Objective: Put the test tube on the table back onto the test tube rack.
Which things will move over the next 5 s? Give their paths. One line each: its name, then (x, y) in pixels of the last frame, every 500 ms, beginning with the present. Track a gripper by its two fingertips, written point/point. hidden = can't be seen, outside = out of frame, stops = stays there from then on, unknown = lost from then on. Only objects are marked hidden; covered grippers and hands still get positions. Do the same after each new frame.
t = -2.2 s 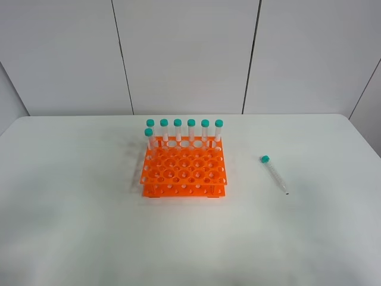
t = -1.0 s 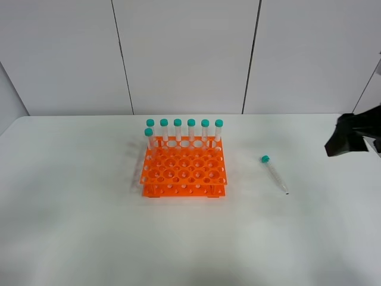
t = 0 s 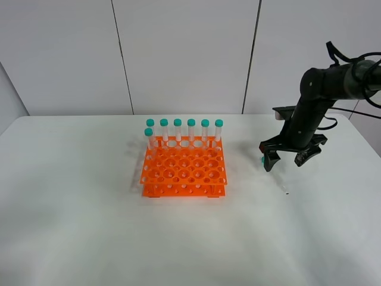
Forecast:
clear test tube with teal cap: (274, 174) (274, 174) (274, 172) (287, 149) (297, 145) (255, 156) (209, 155) (204, 151) stops
left gripper: outside outside outside outside outside outside outside outside (126, 99)/(108, 115) (171, 97)/(155, 115) (196, 114)/(178, 130)
right gripper: (267, 171)/(298, 166) (265, 180)/(293, 175) (271, 179)/(288, 176) (287, 157)/(295, 155) (297, 157)/(302, 153) (256, 170)/(259, 163) (211, 170)/(213, 162) (205, 167)/(207, 158) stops

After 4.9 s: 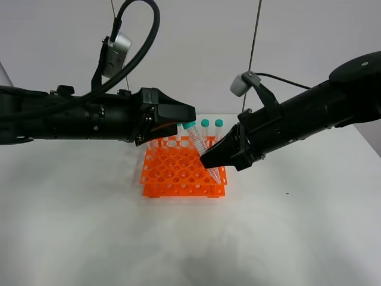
left gripper: (195, 114)/(177, 129) (197, 116)/(179, 130) (201, 116)/(182, 131) (201, 117)/(185, 130) (202, 118)/(187, 131) (202, 119)/(188, 131) (200, 121)/(190, 129) stops
right gripper: (204, 167)/(205, 159) (204, 169)/(205, 160) (204, 168)/(205, 160) (204, 168)/(205, 160) (204, 169)/(205, 161) (203, 171)/(205, 162) (203, 171)/(205, 162) (203, 170)/(206, 161) (208, 163)/(223, 155) (250, 145)/(288, 135) (279, 151)/(320, 145)

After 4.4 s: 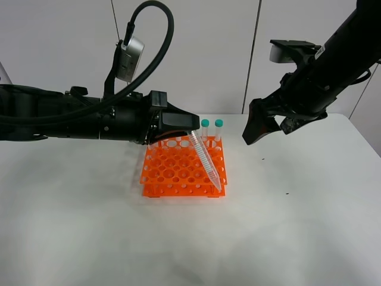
clear test tube with teal cap: (203, 157) (203, 157) (203, 157) (203, 157) (203, 157) (203, 157) (202, 155) (188, 131) (141, 132) (155, 133) (164, 134)
left gripper: (199, 123)/(191, 128) (199, 123)/(191, 128) (199, 123)/(191, 128) (199, 123)/(191, 128) (199, 123)/(191, 128) (199, 123)/(191, 128) (197, 121)/(189, 126) (180, 95)/(172, 103) (146, 105)/(139, 105) (165, 109)/(157, 104) (177, 113)/(169, 105)
right gripper: (246, 144)/(285, 133) (275, 150)/(316, 144) (304, 156)/(347, 154) (337, 190)/(372, 189) (374, 245)/(380, 245) outside outside outside outside outside outside

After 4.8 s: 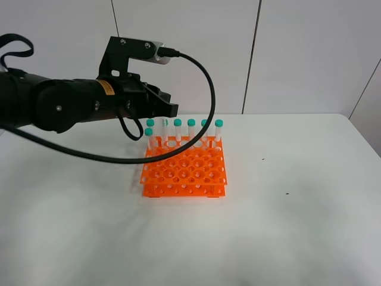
clear test tube with teal cap: (164, 133) (164, 137) (164, 141) (165, 145) (163, 143) (162, 143) (163, 143) (163, 146) (163, 148) (164, 150) (165, 152)
left gripper: (176, 111)/(168, 104) (177, 116)/(169, 108) (179, 120)/(170, 112) (180, 125)/(171, 117) (178, 124)/(169, 116) (176, 123)/(168, 115) (177, 124)/(168, 116) (176, 128)/(167, 120) (177, 130)/(168, 122) (178, 133)/(169, 124) (178, 136)/(169, 127)

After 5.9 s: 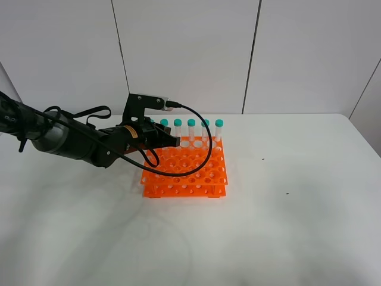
left gripper: (179, 142)/(170, 131) (177, 128)/(168, 117) (175, 113)/(167, 103) (169, 105)/(161, 94) (151, 112)/(135, 104) (121, 128)/(94, 125) (91, 141)/(62, 140) (55, 168)/(26, 170) (21, 213)/(0, 214) outside outside

